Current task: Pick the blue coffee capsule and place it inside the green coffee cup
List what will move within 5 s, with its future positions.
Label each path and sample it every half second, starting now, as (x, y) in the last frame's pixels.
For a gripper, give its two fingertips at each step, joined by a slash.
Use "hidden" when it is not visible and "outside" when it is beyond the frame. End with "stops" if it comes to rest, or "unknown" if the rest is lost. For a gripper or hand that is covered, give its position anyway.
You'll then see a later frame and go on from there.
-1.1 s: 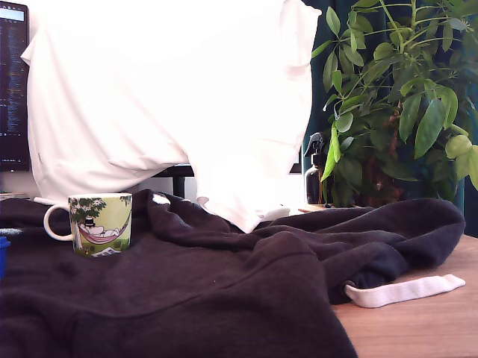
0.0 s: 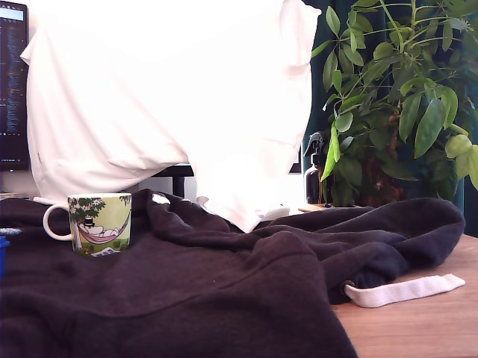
blue coffee capsule: (1, 257) (1, 257) (1, 257) (1, 257) (1, 250) (1, 224) hidden (3, 179) (16, 159) (46, 168) (75, 176)
gripper: outside outside outside outside/(13, 253) outside/(15, 271) outside/(14, 229) outside/(6, 194) outside/(5, 189) (17, 128)/(35, 125) (69, 151)/(85, 148) (95, 166)/(110, 164)

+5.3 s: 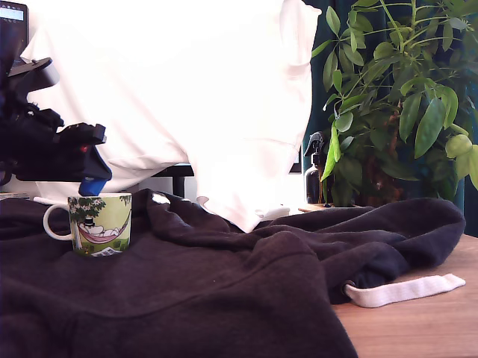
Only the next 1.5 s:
gripper: (93, 179)/(112, 176) (89, 175)/(128, 168) (56, 120)/(82, 116) (18, 60)/(22, 59)

